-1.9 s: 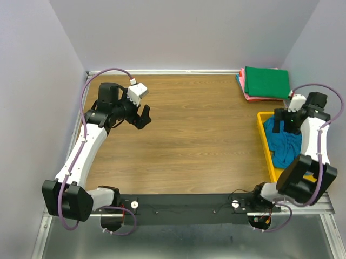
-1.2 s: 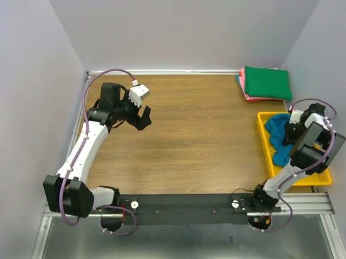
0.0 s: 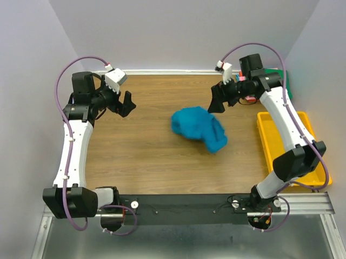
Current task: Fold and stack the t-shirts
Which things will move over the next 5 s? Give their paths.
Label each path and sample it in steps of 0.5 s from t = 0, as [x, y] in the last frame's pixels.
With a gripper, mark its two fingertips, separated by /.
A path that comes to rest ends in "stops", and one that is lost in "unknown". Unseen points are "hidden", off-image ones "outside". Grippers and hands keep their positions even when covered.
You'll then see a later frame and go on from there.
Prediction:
teal t-shirt: [200, 127] [188, 134] [188, 134] [184, 125] [181, 119] [182, 120] [184, 94] [186, 94] [182, 127] [184, 127] [185, 127]
robot's left gripper: [122, 94]/[136, 105] [148, 119]/[156, 132] [182, 145]/[183, 160] [172, 147]/[172, 147] [150, 114]/[150, 114] [149, 111]/[149, 111] [147, 72]/[147, 72] [159, 59]/[159, 59] [132, 93]/[140, 106] [135, 127]/[145, 137] [144, 138]/[144, 138]
robot's right gripper: [209, 110]/[219, 102] [211, 134]/[222, 129] [211, 133]/[218, 131] [220, 126]/[220, 126] [221, 116]/[221, 116] [225, 111]/[225, 111] [243, 80]/[243, 80] [247, 75]/[247, 75] [212, 135]/[218, 122] [206, 126]/[210, 122] [208, 134]/[210, 133]

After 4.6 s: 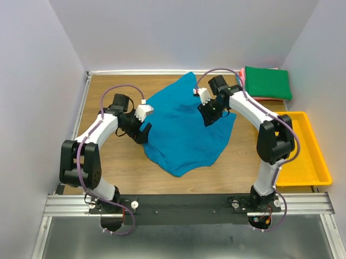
teal t-shirt: [185, 127] [185, 127] [167, 133] [167, 133] [169, 139] [172, 146] [173, 149] [173, 149] [172, 148] [169, 145] [168, 151]
robot's left gripper: [138, 131]/[147, 141] [145, 134]/[145, 134] [139, 98]/[142, 100] [140, 122]/[142, 123] [137, 131]/[139, 132] [130, 121]/[133, 123] [147, 105]/[152, 109] [148, 100]/[152, 103] [150, 106]/[150, 106] [123, 79]/[123, 79] [115, 113]/[115, 113]
robot's right gripper: [205, 126]/[209, 122] [208, 137]/[210, 136] [184, 137]/[186, 134] [197, 117]/[199, 115] [208, 130]/[210, 128] [209, 148]/[211, 145] [212, 146]/[214, 144] [215, 154]/[216, 152] [215, 154]/[217, 153] [215, 156]/[216, 155] [205, 176]/[206, 174]

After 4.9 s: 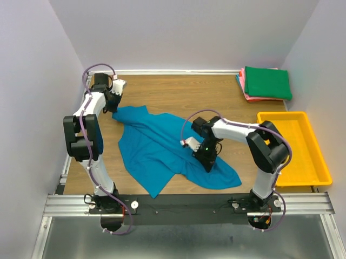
teal t-shirt: [169, 151] [166, 154] [166, 154] [166, 154] [162, 155] [159, 156] stops
robot's right gripper: [208, 171]/[209, 170] [199, 123]/[204, 120] [191, 128]/[197, 126] [190, 128]/[190, 128] [165, 159]/[166, 158] [173, 137]/[176, 133] [173, 147]/[178, 141] [172, 149]/[175, 146] [168, 159]/[169, 157] [172, 177]/[173, 170] [175, 179]/[177, 174]

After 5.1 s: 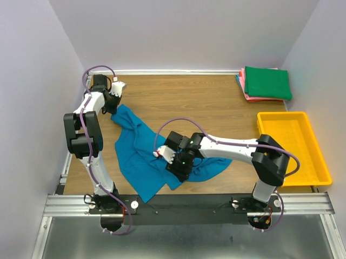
teal t-shirt: [159, 158] [159, 158] [159, 158] [159, 158] [161, 157] [162, 156] [162, 156] [162, 156] [162, 156] [161, 144] [158, 113]
robot's left gripper: [115, 113]/[115, 113] [115, 113]/[115, 113] [115, 115]/[115, 115] [115, 115]/[115, 115] [115, 115]/[115, 115] [116, 106]/[116, 106] [111, 125]/[111, 125] [108, 116]/[112, 117] [110, 116]/[114, 117] [117, 113]/[117, 113] [97, 57]/[97, 57]
robot's right gripper: [181, 181]/[183, 175] [185, 174]/[188, 169] [184, 178]/[186, 174] [184, 181]/[186, 177] [182, 177]/[182, 177] [202, 134]/[202, 134] [206, 143]/[206, 143] [206, 146]/[206, 146] [206, 146]/[206, 146] [207, 140]/[207, 140] [226, 80]/[226, 80]

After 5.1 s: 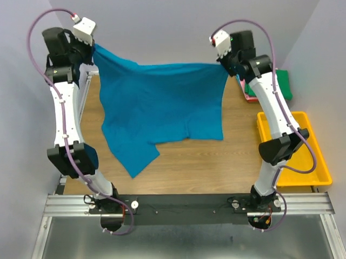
teal t-shirt: [158, 107] [161, 72] [169, 97] [175, 139] [172, 151] [168, 131] [167, 124] stops
robot's left gripper: [93, 47]/[93, 47] [67, 30]/[67, 30] [9, 68]/[9, 68] [79, 74]/[79, 74] [114, 105]/[114, 105] [125, 73]/[125, 73] [118, 77]/[128, 84] [123, 132]/[126, 134] [115, 142]/[116, 143] [113, 136]/[117, 142] [114, 155]/[117, 162]
robot's right gripper: [230, 67]/[230, 67] [266, 29]/[266, 29] outside [251, 67]/[251, 67] [221, 98]/[221, 98] [221, 80]/[221, 80] [220, 87]/[231, 76] [225, 122]/[229, 118] [229, 138]/[232, 135] [229, 138]/[235, 131] [232, 156]/[235, 148]

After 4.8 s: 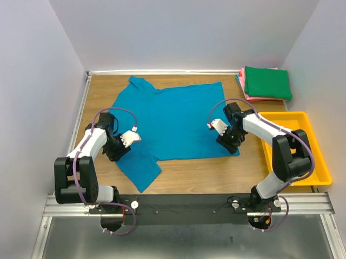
robot's left gripper: [115, 154]/[118, 160] [117, 159]/[119, 165] [122, 161]/[122, 168] [120, 164]/[120, 164] [120, 162]/[120, 162] [120, 163]/[120, 163] [120, 163]/[120, 163] [120, 163]/[120, 163] [120, 163]/[120, 163] [118, 160]/[118, 160] [112, 153]/[112, 153]
robot's right gripper: [231, 153]/[235, 146] [233, 155]/[235, 150] [234, 154]/[235, 150] [235, 152]/[235, 151] [235, 153]/[237, 148] [232, 154]/[233, 150] [233, 156]/[234, 153] [232, 152]/[233, 148] [233, 155]/[234, 152] [234, 154]/[234, 154] [238, 154]/[238, 154]

